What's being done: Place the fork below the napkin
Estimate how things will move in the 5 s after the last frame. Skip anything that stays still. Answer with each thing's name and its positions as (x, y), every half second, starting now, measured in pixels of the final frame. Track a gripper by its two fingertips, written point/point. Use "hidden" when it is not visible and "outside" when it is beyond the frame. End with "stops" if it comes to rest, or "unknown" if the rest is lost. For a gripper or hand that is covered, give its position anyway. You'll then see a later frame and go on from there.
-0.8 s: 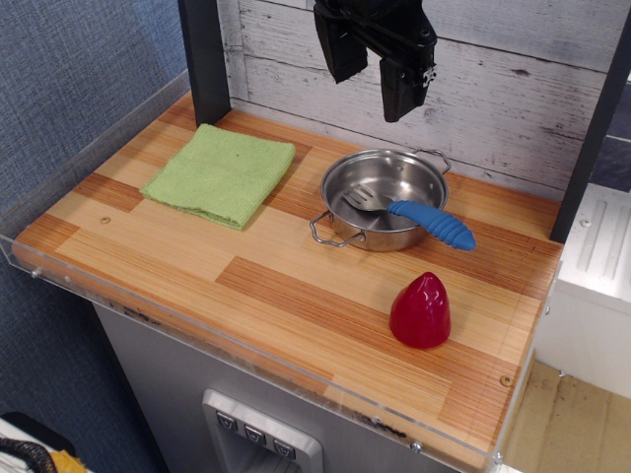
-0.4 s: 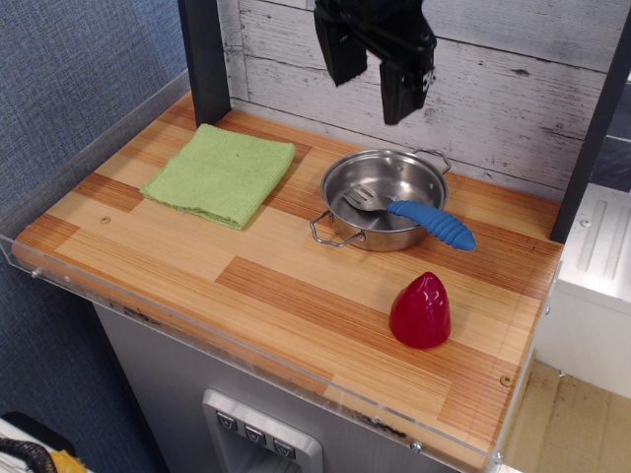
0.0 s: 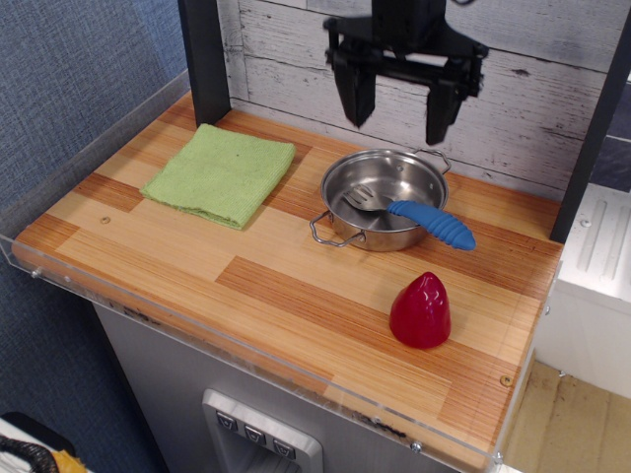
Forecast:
blue-handled fork: (412, 215) (412, 215) (412, 215) (412, 215) (413, 214) (413, 214) (404, 219) (401, 204) (371, 160) (294, 153) (202, 182)
black robot gripper: (359, 125)/(434, 144) (370, 163)/(438, 156) (376, 193)/(438, 168) (376, 210)/(433, 181) (368, 219)/(422, 193) (358, 226)/(411, 205) (362, 230)/(396, 213) (366, 213)/(392, 198) (338, 167)/(366, 153) (263, 152)/(298, 143) (171, 182)/(205, 172)

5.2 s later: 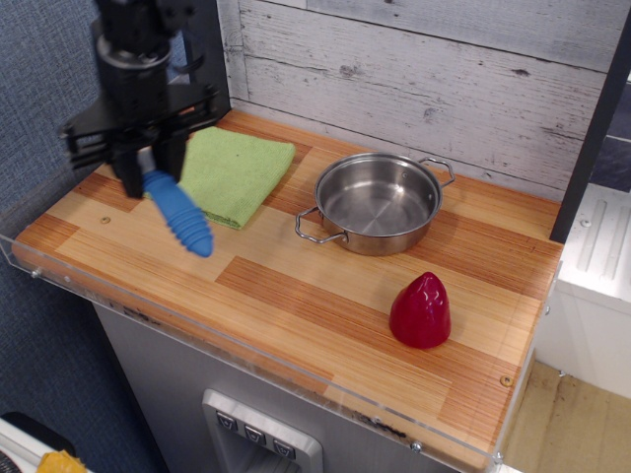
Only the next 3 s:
blue-handled fork: (167, 194) (144, 220) (141, 238) (139, 257) (136, 264) stops
black robot gripper: (135, 196)/(169, 185) (113, 225)/(143, 208) (111, 245)/(142, 226) (110, 265)/(140, 243) (100, 251)/(152, 222) (107, 194)/(174, 168) (125, 163)/(205, 147)

